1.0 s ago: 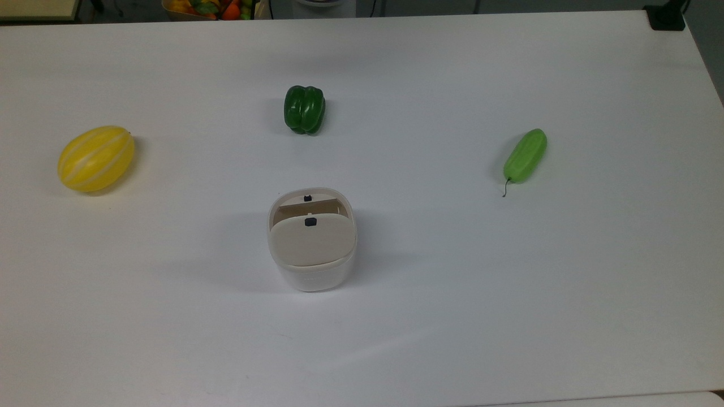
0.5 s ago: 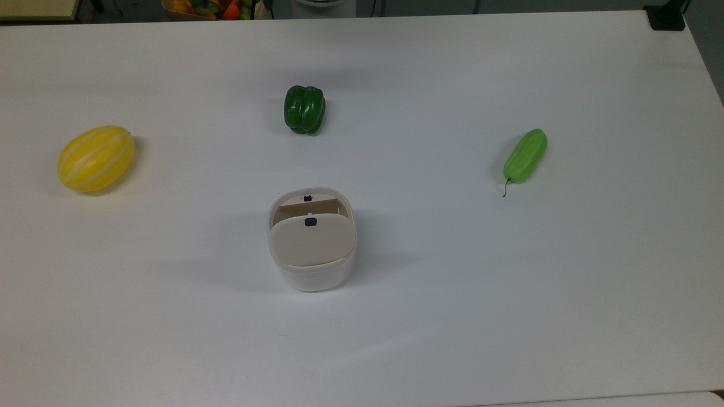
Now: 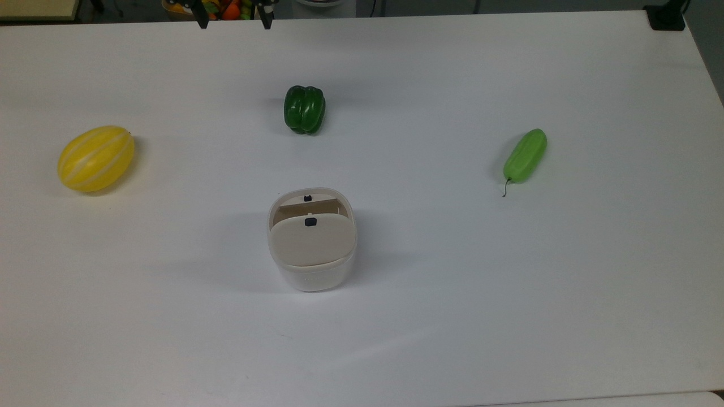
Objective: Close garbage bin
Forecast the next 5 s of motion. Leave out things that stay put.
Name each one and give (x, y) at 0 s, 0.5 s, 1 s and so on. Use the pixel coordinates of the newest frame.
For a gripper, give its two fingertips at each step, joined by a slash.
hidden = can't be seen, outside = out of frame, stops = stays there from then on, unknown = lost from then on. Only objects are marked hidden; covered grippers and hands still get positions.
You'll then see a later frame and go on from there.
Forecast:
gripper: (210, 28)/(268, 28) (258, 82)/(277, 81) (270, 159)/(270, 159) (295, 205)/(295, 205) (298, 222)/(298, 222) (302, 226)/(303, 226) (304, 202)/(305, 202) (309, 203)/(309, 203) (310, 209)/(311, 209) (308, 206)/(309, 206) (274, 115)/(278, 115)

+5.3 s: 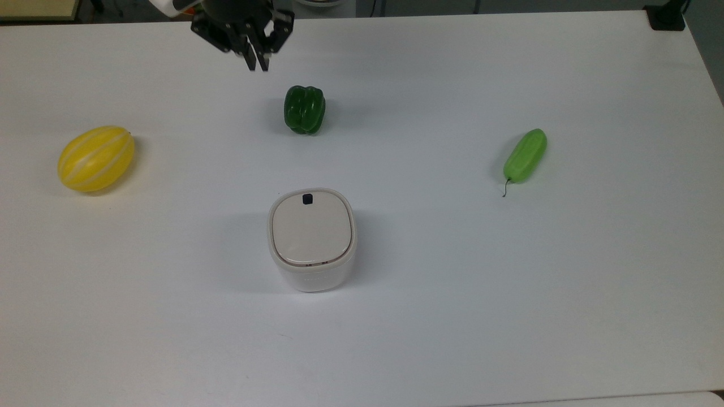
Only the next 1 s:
gripper: (258, 68)/(267, 68) (229, 19)/(272, 22) outside/(272, 6)

